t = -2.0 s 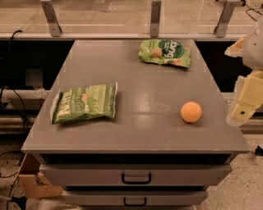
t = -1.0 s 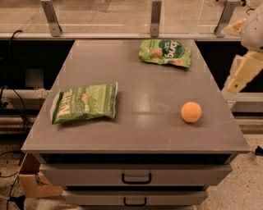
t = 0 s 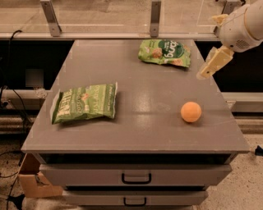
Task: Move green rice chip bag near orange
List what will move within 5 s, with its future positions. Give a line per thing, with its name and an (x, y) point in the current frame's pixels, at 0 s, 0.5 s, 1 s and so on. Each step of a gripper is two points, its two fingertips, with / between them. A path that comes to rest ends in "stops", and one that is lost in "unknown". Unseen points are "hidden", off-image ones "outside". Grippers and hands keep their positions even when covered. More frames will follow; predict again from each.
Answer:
robot gripper with yellow fingers: (200, 77)/(211, 19) (201, 74)/(213, 19) (202, 72)/(214, 18) (201, 71)/(214, 20) (196, 72)/(210, 26) (187, 69)/(202, 26) (180, 67)/(197, 28) (177, 69)/(194, 34) (175, 67)/(189, 41) (175, 63)/(185, 46) (176, 59)/(182, 49)

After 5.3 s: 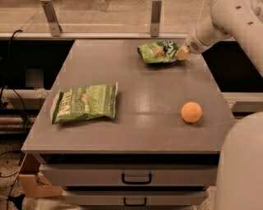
green Dang rice chip bag: (164, 52) (166, 51) (171, 48) (178, 48) (184, 50) (186, 57) (187, 63) (187, 69) (189, 72) (190, 76) (190, 80)
robot gripper with yellow fingers: (176, 57)/(180, 51) (179, 53)/(183, 48) (184, 46)/(187, 42) (190, 43)/(192, 40) (194, 44)/(196, 41) (195, 50)/(197, 47) (196, 58)/(198, 55) (196, 66)/(198, 63) (196, 69)/(199, 66) (198, 74)/(200, 71) (199, 79)/(201, 76)

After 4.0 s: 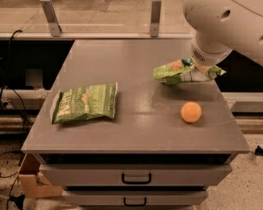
green Dang rice chip bag: (189, 72) (190, 76) (190, 80) (191, 83) (191, 86) (192, 87) (192, 87) (189, 88) (187, 92) (186, 95) (186, 95)
orange: (191, 112) (191, 112) (191, 112) (191, 112) (191, 112) (191, 112) (191, 112) (191, 112) (187, 114) (183, 116) (184, 116)
robot gripper with yellow fingers: (196, 69)/(199, 66) (198, 74)/(200, 71) (199, 79)/(201, 76) (200, 84)/(203, 80) (201, 88)/(204, 84) (202, 89)/(205, 86) (202, 90)/(205, 86) (200, 95)/(206, 85) (192, 101)/(208, 77) (186, 99)/(210, 67) (192, 87)/(215, 55)

